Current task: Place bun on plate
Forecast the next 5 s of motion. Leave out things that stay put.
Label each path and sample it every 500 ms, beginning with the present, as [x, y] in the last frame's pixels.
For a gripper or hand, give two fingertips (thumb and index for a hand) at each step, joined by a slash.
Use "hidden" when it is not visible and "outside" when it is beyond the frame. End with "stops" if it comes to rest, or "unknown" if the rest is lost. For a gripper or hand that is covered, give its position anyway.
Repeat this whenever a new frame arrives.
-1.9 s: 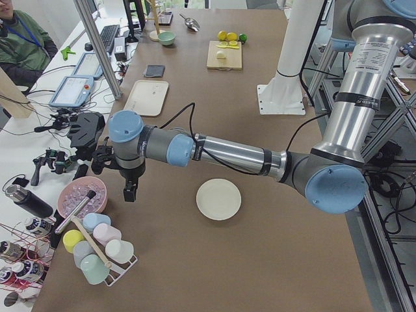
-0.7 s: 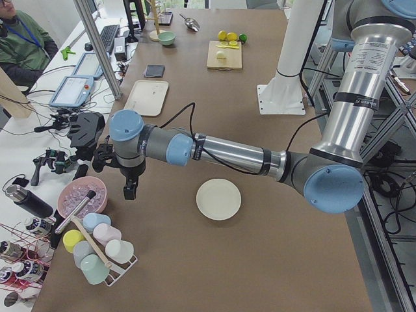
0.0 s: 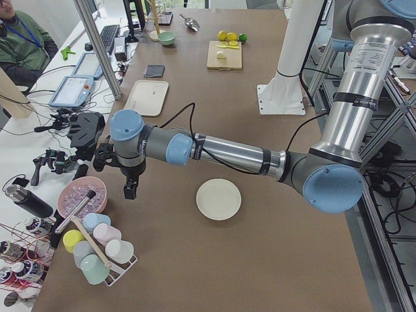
round cream plate: [218, 199] [218, 199] [218, 199] [218, 199] [218, 199] [218, 199] [214, 193] [205, 180] [196, 167] [185, 146] [172, 117]
robot's left gripper: [133, 196]/[139, 173] [148, 201]/[154, 180] [170, 214]/[177, 194] [182, 215]/[190, 197] [191, 218]/[198, 201] [198, 220]/[205, 204] [203, 222]/[209, 212] [206, 214]/[207, 213] [197, 199]/[198, 198] [171, 164]/[171, 164] [163, 133]/[163, 132]
robot's right gripper: [183, 8]/[184, 3] [182, 8]/[183, 3] [181, 8]/[182, 3] [179, 7]/[180, 2] [179, 7]/[179, 2] [179, 8]/[179, 3] [179, 9]/[179, 4] [178, 10]/[177, 4] [178, 14]/[177, 9] [179, 17]/[178, 11] [178, 17]/[177, 12]

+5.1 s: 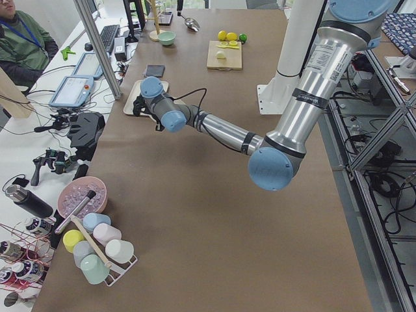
round cream plate: [170, 111] [180, 105] [190, 100] [200, 95] stops
robot's left gripper: [164, 128]/[164, 127] [178, 114]/[178, 113] [193, 106]/[193, 106] [200, 104]/[200, 103] [195, 104]/[197, 93] [176, 102]/[179, 87] [157, 109]/[163, 94] [147, 119]/[155, 104] [146, 119]/[155, 104] stops
robot's right gripper: [177, 17]/[177, 12] [177, 18]/[177, 13] [178, 20]/[177, 15] [178, 20]/[178, 15] [177, 22]/[178, 17] [180, 30]/[180, 25] [187, 37]/[187, 32] [198, 40]/[198, 35] [207, 48]/[208, 42] [214, 53]/[215, 47] [217, 56]/[218, 49]

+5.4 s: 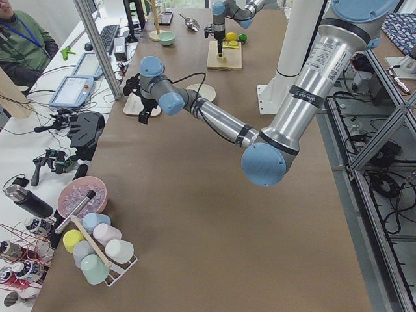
small pale bun: [221, 55] [219, 54] [215, 54] [204, 54] [198, 59] [198, 72] [197, 80] [197, 87] [197, 89] [195, 94] [195, 94]
robot's left gripper: [145, 123]/[154, 109] [146, 126]/[155, 112] [145, 128]/[154, 114] [145, 126]/[154, 112] [145, 132]/[153, 117] [145, 137]/[153, 121] [145, 141]/[153, 125] [145, 143]/[153, 127] stops
robot's right gripper: [219, 57]/[219, 50] [219, 57]/[219, 52] [214, 52]/[214, 51] [201, 49]/[201, 49] [195, 60]/[195, 59] [196, 74]/[196, 74] [199, 82]/[198, 81] [197, 87]/[197, 87] [198, 90]/[196, 87] [199, 90]/[195, 84] [191, 81]/[189, 76]

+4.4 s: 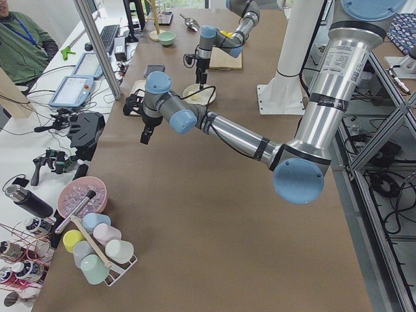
person's hand: outside outside [21, 17]/[30, 15] [45, 35]/[51, 36] [65, 51]/[70, 55] stops
robot's left gripper: [145, 143]/[153, 127] [144, 144]/[152, 128] [139, 158]/[145, 139] [130, 180]/[133, 158] [127, 204]/[127, 180] [129, 211]/[128, 187] [131, 214]/[129, 190] [128, 218]/[130, 194] [127, 216]/[130, 192] [127, 200]/[129, 176] [127, 197]/[128, 173]
robot's right gripper: [199, 90]/[195, 84] [193, 83]/[191, 78] [181, 64]/[179, 60] [175, 42]/[173, 38] [176, 22]/[174, 17] [179, 15]/[177, 9] stops

